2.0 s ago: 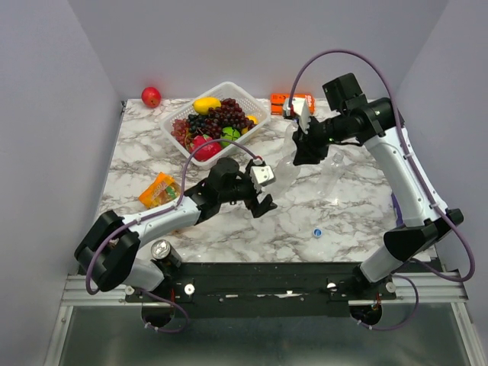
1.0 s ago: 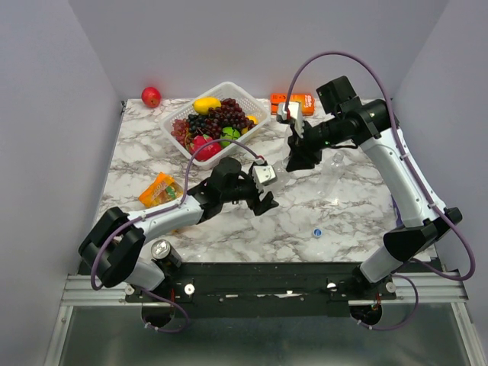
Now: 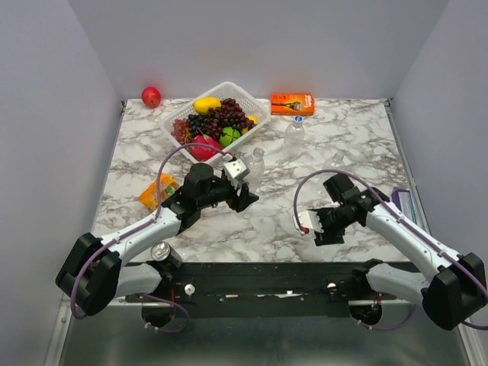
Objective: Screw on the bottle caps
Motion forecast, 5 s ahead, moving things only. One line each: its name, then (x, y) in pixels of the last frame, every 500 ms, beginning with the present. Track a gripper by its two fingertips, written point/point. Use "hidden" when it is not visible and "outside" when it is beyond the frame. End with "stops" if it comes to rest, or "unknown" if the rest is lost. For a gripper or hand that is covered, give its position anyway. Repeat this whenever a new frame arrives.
clear plastic bottle: (252, 173) (251, 172) (251, 172) (253, 176) (257, 186) (261, 197) (262, 203) stops
robot's left gripper: (250, 184)/(259, 197) (249, 183)/(258, 196) (248, 183)/(258, 196) (252, 190)/(260, 204) (267, 196)/(271, 213) (268, 197)/(272, 214) (268, 203)/(272, 220) (268, 203)/(272, 220) (266, 203)/(271, 219) stops
robot's right gripper: (322, 242)/(317, 225) (318, 236)/(313, 224) (319, 238)/(315, 229) (311, 208)/(309, 200) (287, 196)/(286, 187) (286, 192)/(285, 183) (282, 190)/(280, 181) (280, 192)/(278, 184) (277, 192)/(274, 183) stops

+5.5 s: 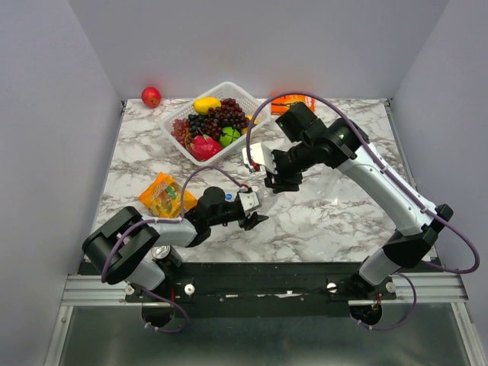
robot's left gripper: (264, 201)/(269, 217) (264, 202)/(269, 217) (263, 204)/(269, 219) (262, 203)/(269, 218) (262, 202)/(268, 217) (261, 202)/(267, 218) (261, 202)/(267, 218) (258, 201)/(265, 217) (259, 205)/(265, 221) (259, 210)/(263, 226) (259, 210)/(263, 226)
robot's right gripper: (274, 191)/(271, 176) (274, 190)/(272, 177) (271, 191)/(269, 182) (275, 192)/(274, 185) (273, 187)/(272, 180) (272, 187)/(271, 182) (271, 188)/(270, 184) (269, 189)/(269, 184) (276, 189)/(274, 169) (281, 202)/(273, 182) (278, 208)/(270, 193)

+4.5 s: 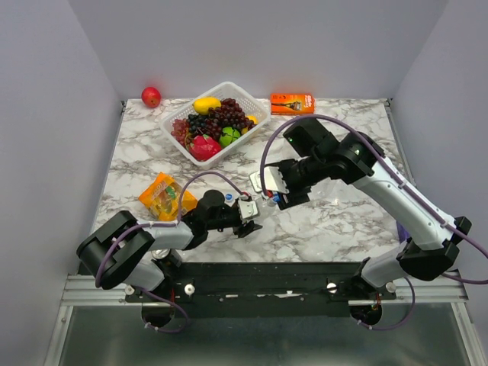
clear plastic bottle: (255, 209) (255, 209) (255, 209) (255, 210) (255, 207) (254, 209) (255, 210) (255, 209) (253, 207) (254, 199) (253, 197)
blue bottle cap: (276, 198) hidden hidden hidden hidden (274, 197) hidden hidden hidden hidden (272, 182)
robot's left gripper: (259, 210)/(263, 226) (259, 210)/(263, 226) (259, 211)/(263, 227) (257, 211)/(262, 227) (259, 207)/(264, 223) (258, 210)/(262, 226) (258, 210)/(261, 227) (259, 208)/(262, 224) (254, 208)/(259, 223) (247, 205)/(253, 219) (247, 199)/(254, 214)
robot's right gripper: (281, 202)/(273, 182) (278, 208)/(270, 193) (278, 208)/(271, 196) (278, 203)/(275, 196) (281, 204)/(278, 197) (290, 203)/(285, 187) (283, 208)/(274, 190) (279, 207)/(272, 196) (274, 199)/(271, 190) (268, 190)/(268, 183) (259, 173)/(261, 158)

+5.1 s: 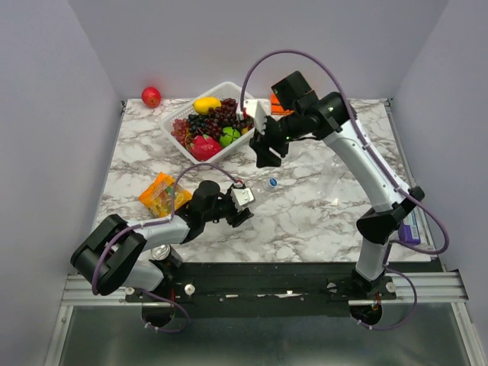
clear plastic bottle: (252, 196) (261, 201) (260, 203) (260, 203) (255, 197) (251, 189) (251, 185) (256, 181) (260, 185) (257, 180) (248, 168)
blue bottle cap: (272, 182) hidden hidden hidden hidden hidden (272, 170) (277, 169) hidden hidden hidden
robot's left gripper: (248, 199)/(254, 214) (258, 200)/(262, 216) (257, 205)/(259, 222) (258, 204)/(260, 221) (251, 195)/(256, 212) (239, 185)/(249, 200) (242, 183)/(252, 198) (249, 185)/(254, 201) (252, 187)/(255, 203) (252, 186)/(256, 202) (226, 164)/(236, 178)
robot's right gripper: (257, 166)/(260, 149) (291, 205)/(284, 184) (284, 199)/(277, 181) (283, 196)/(279, 187) (272, 190)/(270, 181) (264, 178)/(266, 172) (254, 159)/(265, 150) (290, 194)/(285, 171) (285, 184)/(279, 169) (282, 181)/(279, 173) (264, 159)/(265, 154)

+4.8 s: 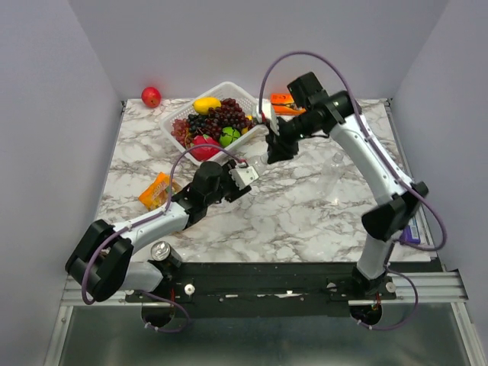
clear plastic bottle: (249, 169) (246, 165) (250, 168) (257, 176) (259, 175) (256, 171) (257, 168) (265, 168) (280, 162) (284, 164) (285, 165)
blue bottle cap: hidden hidden hidden (280, 166) (280, 164) (275, 157) (273, 152) (280, 149) hidden hidden hidden
robot's left gripper: (237, 170)/(246, 184) (222, 158)/(232, 172) (226, 156)/(236, 169) (248, 177)/(254, 193) (251, 177)/(257, 194) (247, 173)/(256, 188) (246, 169)/(257, 183) (240, 172)/(255, 194) (227, 182)/(243, 201) stops
robot's right gripper: (267, 161)/(267, 154) (265, 156)/(267, 156) (262, 144)/(266, 142) (284, 181)/(279, 160) (278, 174)/(276, 160) (272, 164)/(272, 157) (269, 158)/(270, 151) (278, 156)/(279, 149) (285, 150)/(286, 142) (284, 154)/(286, 148) (284, 156)/(287, 147)

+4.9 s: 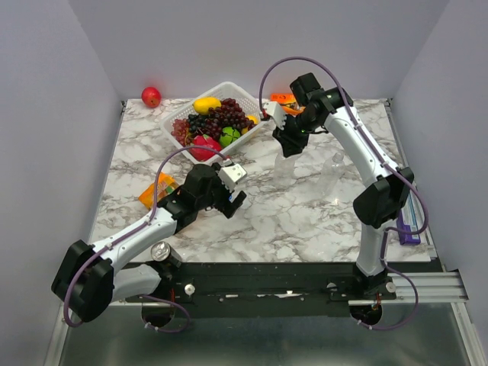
clear plastic bottle: (330, 175) (330, 175) (330, 175) (330, 175) (330, 175) (319, 186) (303, 196) (293, 199) (289, 202) (285, 201) (246, 182)
robot's left gripper: (226, 184)/(243, 203) (227, 185)/(243, 204) (229, 187)/(244, 205) (229, 186)/(245, 205) (229, 184)/(245, 203) (249, 180)/(259, 204) (274, 192)/(280, 218) (279, 196)/(284, 222) (283, 207)/(284, 229) (281, 206)/(284, 230) (256, 192)/(261, 204)
robot's right gripper: (285, 155)/(287, 148) (284, 158)/(287, 145) (296, 140)/(303, 126) (332, 162)/(344, 151) (335, 159)/(340, 154) (335, 174)/(337, 169) (316, 182)/(317, 177) (308, 183)/(308, 177) (304, 184)/(304, 178) (297, 182)/(297, 177) (289, 166)/(289, 148)

